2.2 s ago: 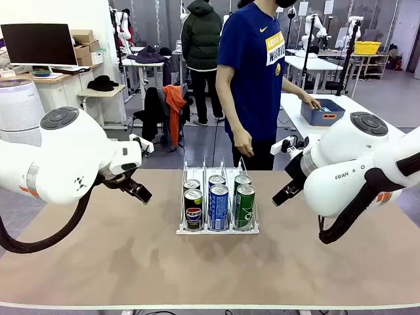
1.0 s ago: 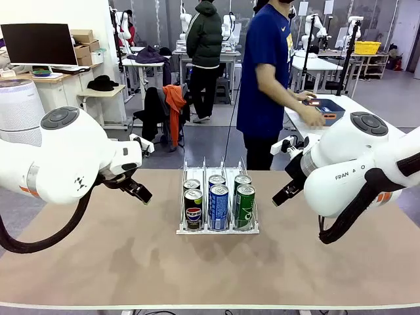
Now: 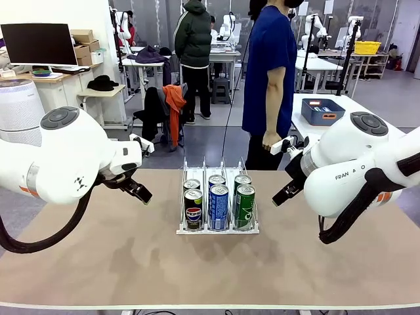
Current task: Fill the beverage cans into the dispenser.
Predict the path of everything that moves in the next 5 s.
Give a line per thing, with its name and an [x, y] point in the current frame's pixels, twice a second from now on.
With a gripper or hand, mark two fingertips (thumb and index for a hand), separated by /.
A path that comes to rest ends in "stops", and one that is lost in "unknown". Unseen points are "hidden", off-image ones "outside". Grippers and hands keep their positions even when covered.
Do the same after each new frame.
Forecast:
robot's left gripper: [146, 201]/[125, 188] [146, 201]/[125, 188] [146, 201]/[125, 188] [148, 201]/[128, 188] [137, 186]/[123, 174] [123, 170]/[111, 159] [125, 170]/[114, 158] [119, 146]/[112, 137] [115, 130]/[108, 120] [116, 131]/[110, 120] [122, 92]/[111, 84]
robot's right gripper: [296, 189]/[277, 202] [296, 189]/[277, 202] [296, 189]/[277, 202] [296, 189]/[277, 202] [301, 164]/[276, 179] [361, 124]/[331, 138] [350, 128]/[323, 137] [333, 110]/[314, 113] [345, 86]/[328, 91] [343, 84]/[326, 89] [333, 66]/[317, 72]

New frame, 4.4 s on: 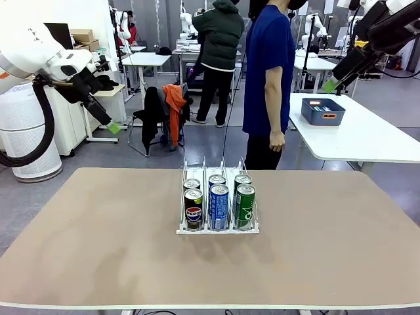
robot's left gripper: [116, 131]/[109, 120] [122, 101]/[112, 93] [117, 79]/[105, 69] [116, 79]/[104, 68] [116, 77]/[104, 66] [116, 70]/[108, 59] [106, 59]/[103, 48] [108, 59]/[105, 49] [111, 44]/[104, 38] [112, 41]/[105, 36] [122, 24]/[112, 20]
robot's right gripper: [344, 84]/[327, 90] [335, 72]/[319, 78] [335, 38]/[320, 45] [337, 33]/[321, 40] [337, 33]/[321, 39] [352, 27]/[340, 30] [367, 17]/[356, 19] [364, 17]/[353, 19] [365, 17]/[354, 19] [369, 14]/[356, 16] [375, 17]/[360, 18]

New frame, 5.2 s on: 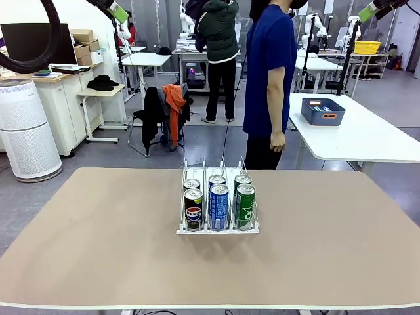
hand on the left: [284, 147]/[281, 151] [284, 147]/[281, 151] [284, 147]/[281, 151] [284, 147]/[281, 151] [284, 147]/[281, 151] [284, 146]/[281, 150] [283, 146]/[280, 150] [283, 147]/[280, 151] [284, 147]/[281, 151] [305, 127]/[302, 132] [329, 108]/[326, 116]
robot's left gripper: [125, 22]/[115, 18] [126, 22]/[116, 18] [126, 22]/[116, 18] [126, 22]/[116, 18] [114, 5]/[105, 3] [106, 4]/[98, 2] stops
robot's right gripper: [375, 18]/[360, 19] [375, 17]/[360, 19] [375, 17]/[360, 19] [375, 17]/[360, 19] [383, 11]/[367, 13] [402, 5]/[389, 3] stops

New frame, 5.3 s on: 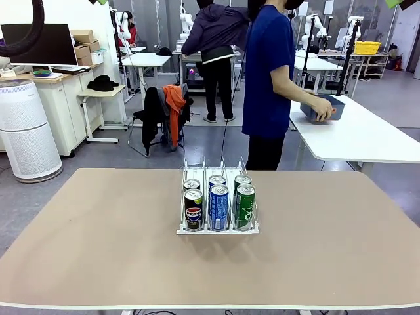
blue-gray plastic bin: [322, 108] [317, 90] [304, 94] [272, 103] [228, 109] [214, 113] [213, 115] [214, 112] [218, 108] stops
hand on the left: [332, 109]/[329, 118] [317, 89]/[314, 100] [284, 92]/[282, 104] [243, 98]/[241, 112] [192, 97]/[190, 115] [179, 101]/[175, 115] [177, 102]/[173, 118] [178, 98]/[175, 111] [192, 90]/[195, 93] [209, 95]/[213, 98] [187, 75]/[185, 78]
hand on the right: [311, 94]/[318, 96] [316, 76]/[323, 78] [316, 82]/[322, 84] [295, 90]/[302, 92] [261, 95]/[269, 100] [250, 101]/[259, 109] [247, 100]/[257, 111] [246, 96]/[257, 111] [248, 89]/[260, 106] stops

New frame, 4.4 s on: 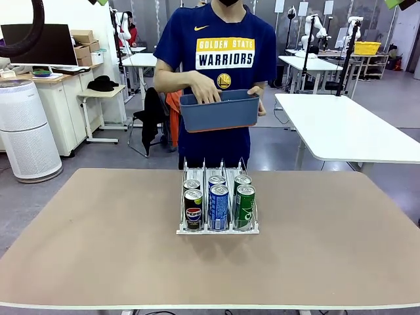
blue-gray plastic bin: [219, 110] [220, 107] [220, 104] [214, 106] [210, 107] [214, 106] stops
black Pepsi can: hidden hidden [156, 51] [141, 60] [129, 69] [132, 70] stops
hand on the left: [213, 99]/[219, 102] [192, 79]/[190, 82] [170, 58]/[161, 62] [157, 67]/[141, 72] [147, 74]/[125, 80] [150, 74]/[128, 82] stops
robot's left gripper: [107, 3]/[98, 2] [107, 3]/[98, 2] [107, 3]/[98, 2] [107, 3]/[98, 2] [107, 3]/[98, 2] [107, 3]/[98, 2] [105, 5]/[97, 3] [102, 25]/[94, 17] [112, 33]/[103, 24] [123, 48]/[115, 41] [123, 55]/[113, 47]

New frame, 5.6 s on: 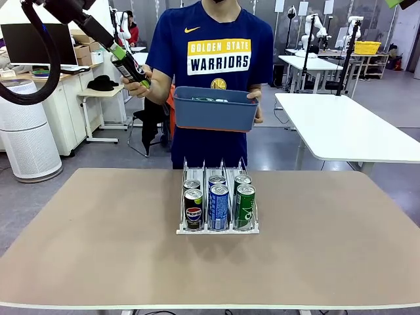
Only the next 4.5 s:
robot's left gripper: [123, 57]/[113, 49] [123, 61]/[113, 54] [125, 63]/[114, 56] [130, 64]/[119, 57] [134, 66]/[123, 59] [134, 66]/[126, 61] stops

